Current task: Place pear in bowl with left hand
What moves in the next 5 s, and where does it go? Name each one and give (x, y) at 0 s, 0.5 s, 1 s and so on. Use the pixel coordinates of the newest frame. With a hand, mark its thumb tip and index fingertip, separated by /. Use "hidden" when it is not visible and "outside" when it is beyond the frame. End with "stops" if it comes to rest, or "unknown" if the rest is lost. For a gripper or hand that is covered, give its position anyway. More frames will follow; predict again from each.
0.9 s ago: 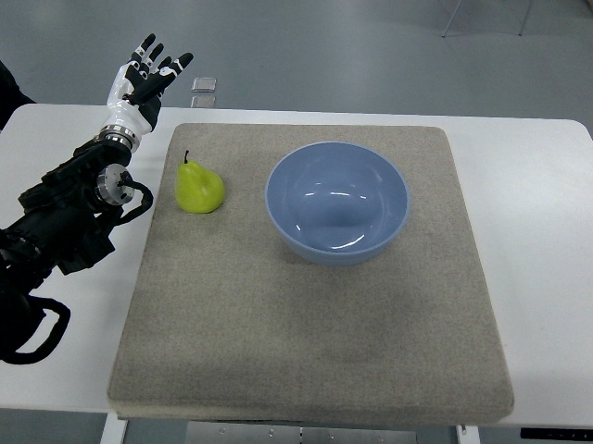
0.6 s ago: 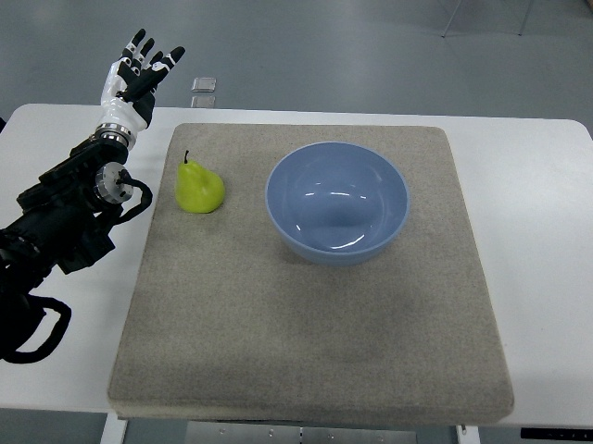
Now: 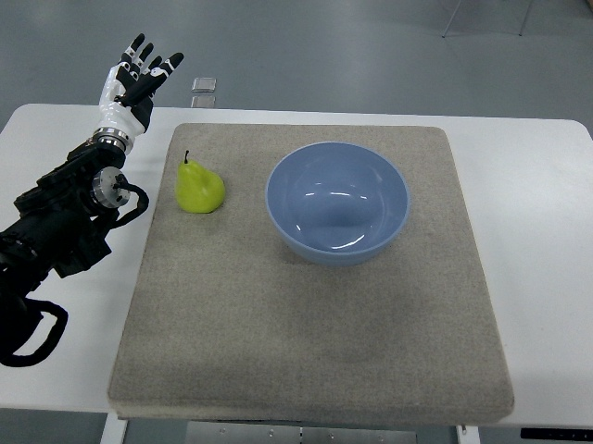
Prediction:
black and white robot hand: (182, 55)/(143, 35) (186, 60)/(153, 37) (187, 79)/(174, 40) (188, 98)/(195, 43) (182, 141)/(217, 82) (165, 181)/(220, 134) (165, 192)/(223, 150) (173, 198)/(230, 158) (176, 203)/(233, 166) (176, 204)/(231, 172) (180, 208)/(225, 183)

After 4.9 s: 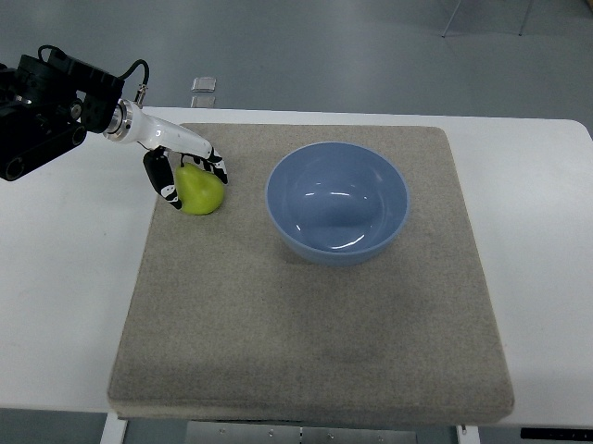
green pear: (198, 190) (196, 192) (206, 169) (265, 162) (325, 155) (351, 175) (348, 201) (336, 213) (338, 220) (341, 226) (343, 225)
black and white robot hand: (180, 207)/(226, 182) (182, 209)/(222, 185) (192, 187)/(232, 161) (249, 180)/(293, 155) (306, 174)/(355, 149) (331, 192)/(381, 169) (331, 213)/(386, 189) (326, 213)/(396, 180) (285, 159)/(350, 112) (239, 104)/(293, 44) (218, 112)/(250, 43)

